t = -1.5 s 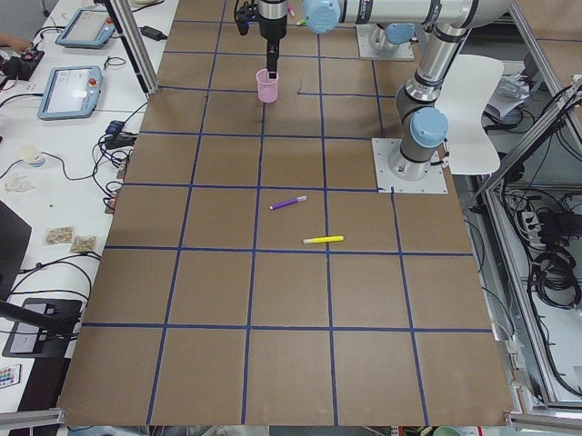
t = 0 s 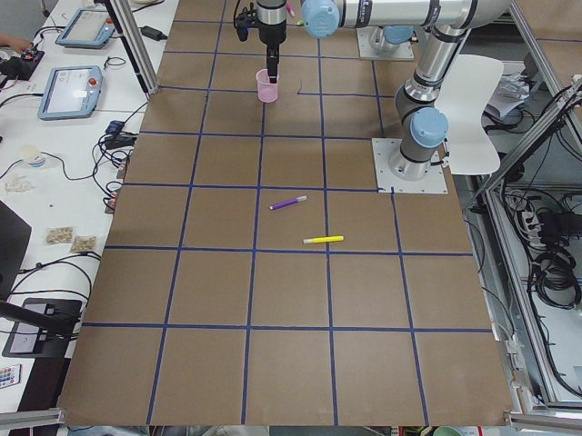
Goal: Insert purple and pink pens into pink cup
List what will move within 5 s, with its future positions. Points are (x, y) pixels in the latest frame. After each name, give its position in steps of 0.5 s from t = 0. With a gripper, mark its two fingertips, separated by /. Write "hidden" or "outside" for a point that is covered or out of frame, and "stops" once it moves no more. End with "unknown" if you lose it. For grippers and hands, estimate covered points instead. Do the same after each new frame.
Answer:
robot's left gripper: (274, 84)/(274, 65) (272, 87)/(272, 68) (266, 118)/(262, 98) (273, 154)/(265, 133) (272, 178)/(263, 156) (272, 199)/(263, 178) (278, 208)/(270, 187) (278, 213)/(270, 193) (280, 214)/(272, 195) (279, 214)/(272, 198) (276, 210)/(274, 205)
robot's right gripper: outside outside outside outside outside (294, 3)/(278, 3) (294, 6)/(278, 6) (292, 5)/(277, 6) (293, 7)/(279, 9) (294, 8)/(282, 9) (292, 8)/(285, 9)

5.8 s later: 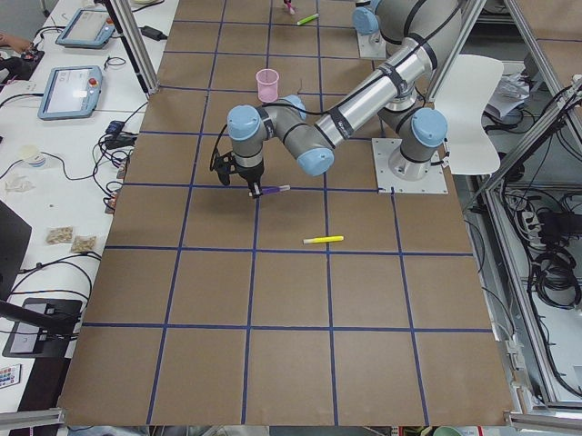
purple pen: (270, 190) (265, 176) (260, 163) (261, 162) (261, 162) (262, 163) (262, 163) (261, 163) (260, 162) (259, 148) (255, 120)
pink pen: (289, 6) (280, 4) (271, 4) (265, 16) (262, 33) (266, 49) (268, 52) hidden hidden hidden hidden
robot's left gripper: (257, 198)/(255, 194) (249, 181)/(248, 177) (246, 167)/(244, 163) (246, 167)/(245, 163) (247, 167)/(246, 163) (248, 168)/(247, 164) (248, 169)/(247, 165) (248, 169)/(247, 165) (248, 169)/(247, 165) (244, 161)/(243, 157) (239, 120)/(237, 117)
robot's right gripper: (290, 5)/(286, 6) outside (273, 4)/(268, 4) (267, 16)/(261, 16) (264, 35)/(258, 34) (270, 52)/(264, 50) (272, 53)/(266, 51) (270, 63)/(265, 61) (267, 67)/(261, 66) (271, 63)/(253, 58) (269, 36)/(248, 26)

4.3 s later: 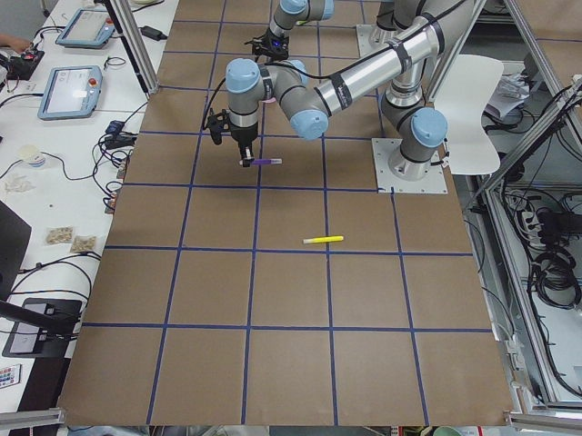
purple pen: (260, 162) (257, 134) (253, 105) (253, 91) (253, 79) (255, 72) (258, 75) (261, 77) (264, 82) (267, 87) (267, 89)
robot's left gripper: (247, 167)/(246, 164) (240, 142)/(239, 138) (239, 106)/(237, 103) (241, 85)/(239, 82) (242, 76)/(241, 73) (239, 73)/(237, 70) (246, 76)/(244, 73) (251, 79)/(250, 76) (254, 79)/(252, 75) (258, 79)/(251, 65) (247, 81)/(241, 65)
robot's right gripper: (268, 66)/(257, 63) (270, 53)/(249, 45) (271, 18)/(250, 7) outside outside outside outside stops

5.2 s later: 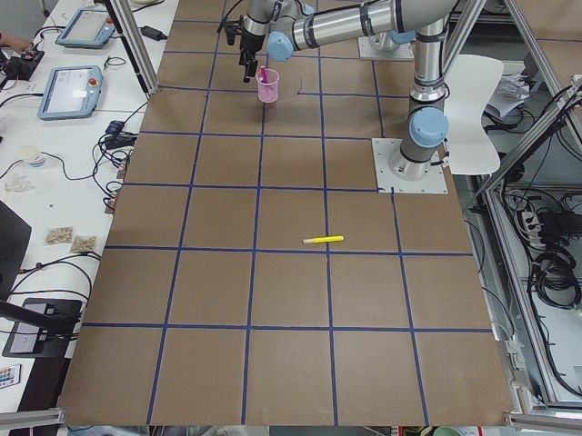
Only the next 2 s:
robot's left gripper: (246, 84)/(242, 68) (251, 84)/(250, 65) (262, 92)/(263, 74) (277, 83)/(279, 64) (282, 82)/(283, 64)

